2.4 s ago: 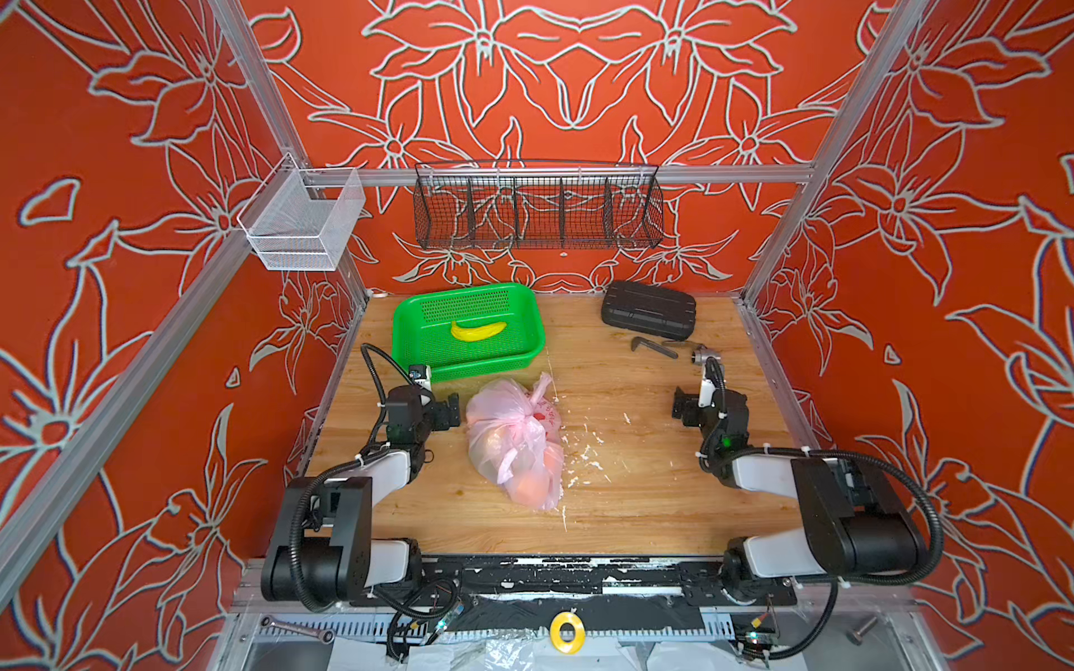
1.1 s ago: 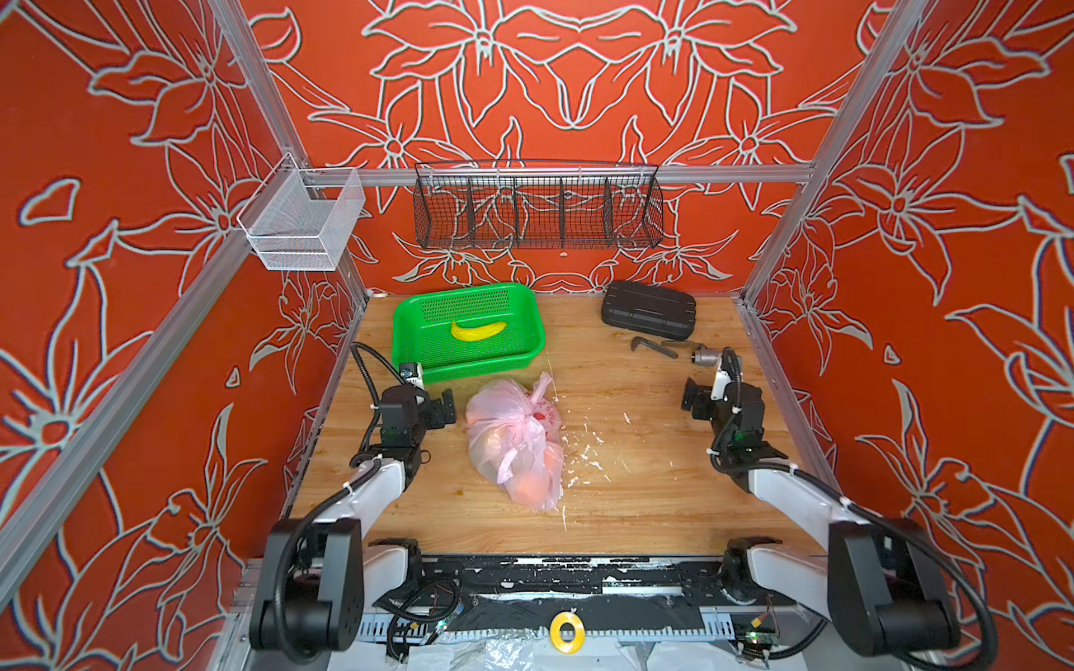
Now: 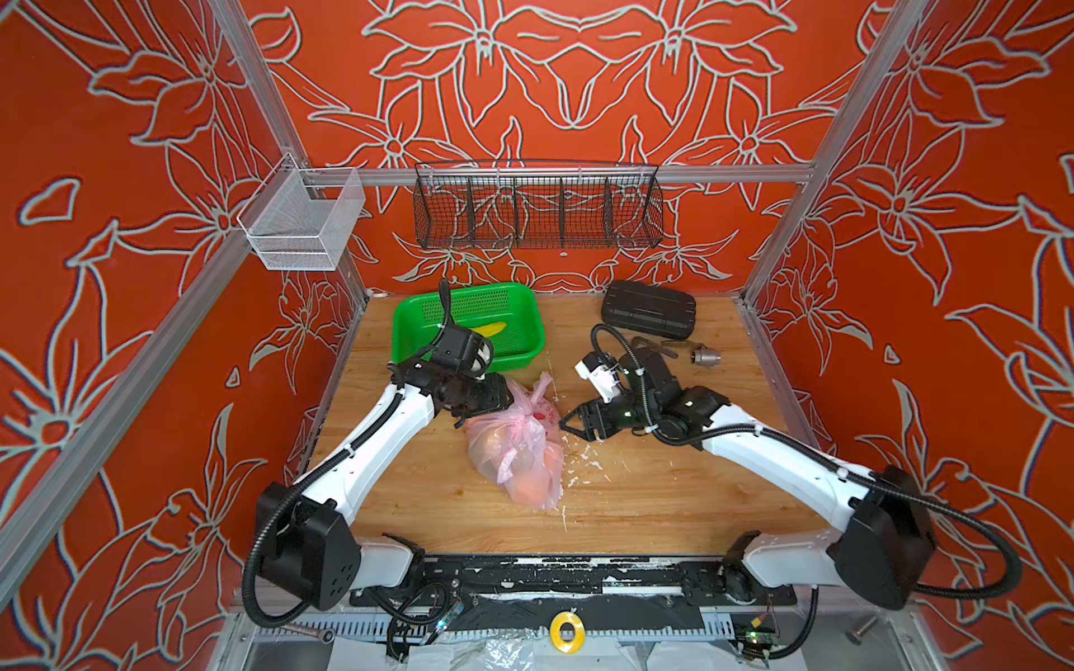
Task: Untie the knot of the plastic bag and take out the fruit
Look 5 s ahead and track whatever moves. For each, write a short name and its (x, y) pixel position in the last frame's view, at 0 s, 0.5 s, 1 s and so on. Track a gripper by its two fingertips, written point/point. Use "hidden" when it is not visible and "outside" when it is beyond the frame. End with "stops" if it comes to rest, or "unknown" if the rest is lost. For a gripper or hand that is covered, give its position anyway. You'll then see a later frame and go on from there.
round yellow fruit: (497, 446) (497, 446) (500, 450) (505, 448) (507, 448) (507, 448) (507, 448) (516, 440) stops
left gripper: (512, 396)/(505, 406) (517, 404)/(510, 414) (510, 399)/(505, 413) (501, 396)/(497, 408) (497, 394)/(493, 406) (497, 394)/(493, 406) (494, 393)/(491, 405) (489, 391)/(486, 402) (517, 394)/(497, 417) (529, 392)/(508, 412) (517, 384)/(506, 403)
right gripper: (561, 421)/(584, 438) (520, 433)/(540, 443) (530, 431)/(547, 446) (552, 444)/(564, 457) (547, 434)/(563, 448) (534, 429)/(550, 448) (535, 429)/(552, 453) (557, 418)/(569, 440) (557, 413)/(568, 432) stops

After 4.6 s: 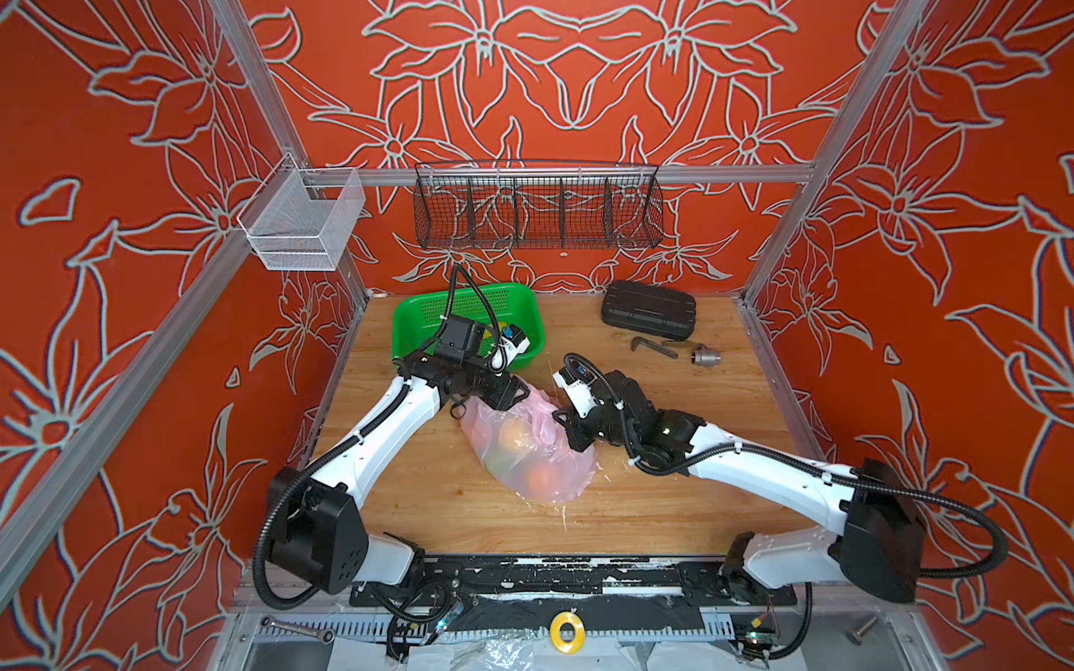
round yellow fruit: (517, 434) (519, 433) (529, 416) stops
left gripper: (530, 391)/(510, 409) (513, 382)/(505, 401) (525, 346)/(520, 356) (527, 344)/(519, 357) (517, 367)/(507, 387) (533, 381)/(518, 398) (548, 384)/(536, 399) (544, 389)/(533, 404) (514, 397)/(507, 414) (487, 430)/(483, 442) (481, 429)/(476, 449)
right gripper: (552, 414)/(566, 431) (559, 413)/(572, 428) (566, 458)/(574, 448) (562, 447)/(580, 460) (545, 389)/(564, 406) (549, 392)/(565, 408) (555, 385)/(568, 401) (561, 382)/(575, 397) (581, 372)/(591, 384) (605, 362)/(611, 370) (608, 352)/(619, 367)

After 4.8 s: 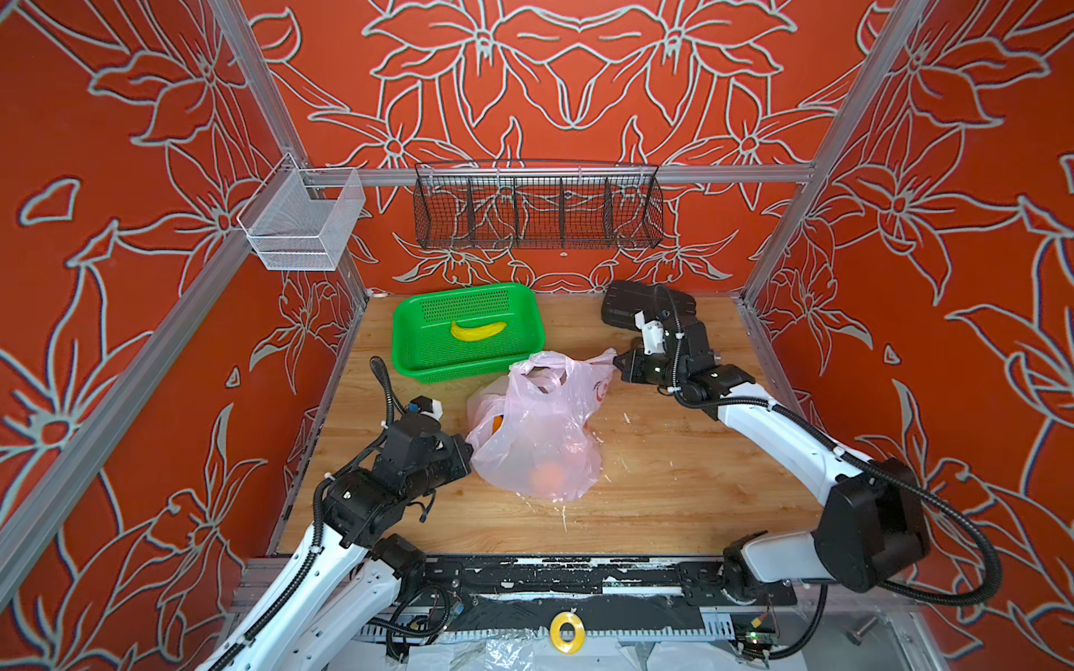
left gripper: (473, 446)/(470, 458) (493, 404)/(485, 436) (512, 379)/(502, 408) (503, 376)/(488, 403) (525, 388)/(510, 408) (534, 381)/(525, 401) (522, 332)/(517, 352) (522, 314)/(519, 332) (516, 324)/(509, 346) (521, 349)/(514, 373) (540, 381)/(537, 404)
right gripper: (614, 359)/(619, 367) (599, 342)/(619, 366) (545, 359)/(577, 379) (535, 364)/(564, 382) (572, 386)/(587, 398) (581, 388)/(592, 398) (584, 393)/(596, 403) (571, 471)/(582, 478) (565, 464)/(589, 481) (561, 434)/(590, 461) (564, 388)/(584, 416)

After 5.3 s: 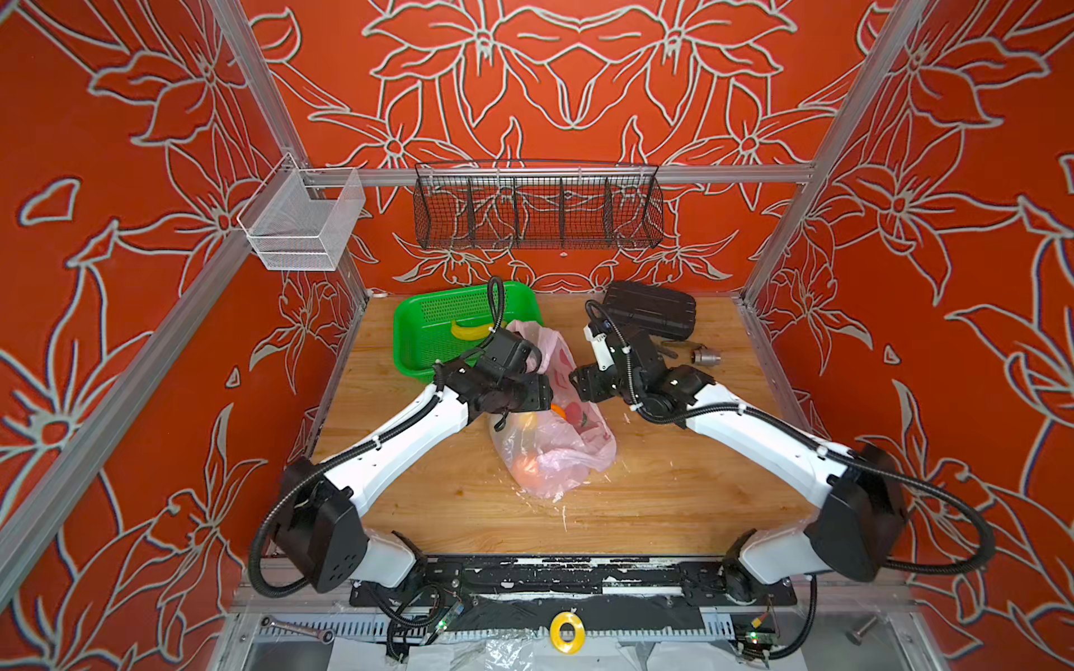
left gripper: (550, 388)/(547, 408) (520, 415)/(516, 433) (485, 453)/(483, 467) (495, 409)/(490, 441) (559, 367)/(550, 393) (549, 354)/(540, 374) (524, 345)/(517, 354) stops
right gripper: (569, 376)/(582, 398) (590, 369)/(595, 386) (594, 347)/(596, 361) (591, 341)/(602, 357) (601, 362)/(623, 384) (589, 401)/(613, 423) (534, 413)/(561, 436) (527, 403)/(550, 424) (536, 396)/(554, 418) (526, 380)/(544, 401) (524, 379)/(541, 397)

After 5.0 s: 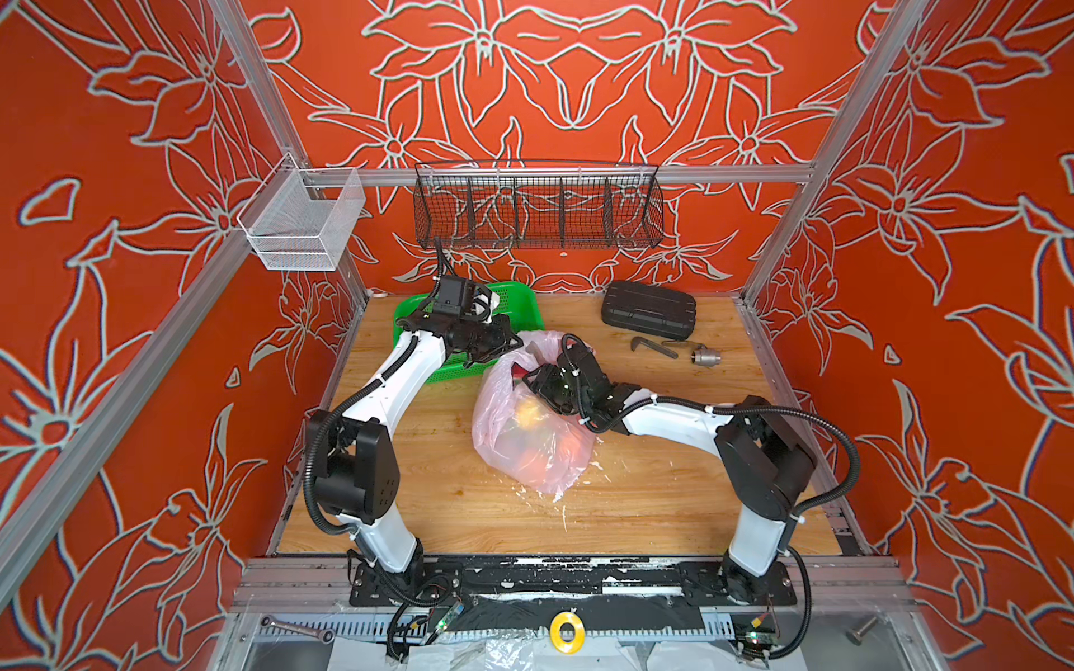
round yellow fruit: (530, 413) (530, 414) (533, 412) (540, 415) (533, 412) (533, 412) (530, 412) (535, 412) (541, 410) (548, 404) (568, 377)
left gripper: (524, 341)/(515, 349) (521, 341)/(514, 349) (518, 342)/(511, 350) (522, 340)/(513, 351) (514, 363)/(501, 377) (507, 409)/(495, 420) (500, 430)/(492, 438) (494, 440)/(487, 448) (498, 429)/(491, 438) (508, 407)/(499, 419) (534, 379)/(517, 400)
right gripper: (522, 377)/(540, 396) (550, 404)/(560, 416) (586, 452)/(591, 466) (594, 470)/(599, 488) (570, 418)/(584, 445) (530, 403)/(544, 429) (521, 402)/(529, 428) (519, 403)/(525, 429) (527, 400)/(534, 427) (534, 399)/(547, 423) (554, 371)/(571, 398)

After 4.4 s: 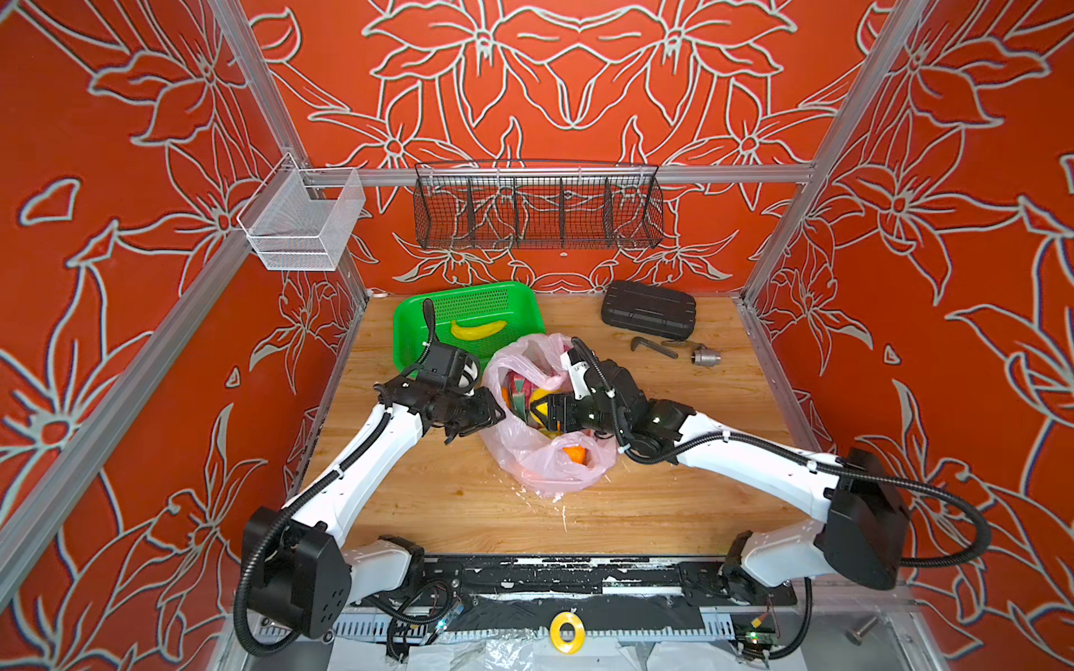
round yellow fruit: (545, 408) (566, 381) (586, 354) (582, 314) (577, 301) (568, 295) (559, 282) (492, 247) hidden (451, 347) (440, 357)
left gripper: (505, 411)/(497, 421) (530, 382)/(514, 403) (555, 354)/(532, 384) (581, 337)/(552, 373) (596, 305)/(572, 354) (592, 287)/(572, 332) (580, 284)/(561, 312) (504, 255)/(497, 279) (473, 299)/(465, 314) (468, 339)/(448, 354) (456, 352)/(433, 364)
right gripper: (532, 403)/(544, 426) (551, 375)/(568, 401) (571, 347)/(592, 376) (569, 304)/(595, 333) (568, 287)/(595, 316) (577, 286)/(602, 318) (592, 285)/(615, 320) (600, 298)/(623, 330) (597, 319)/(623, 347) stops

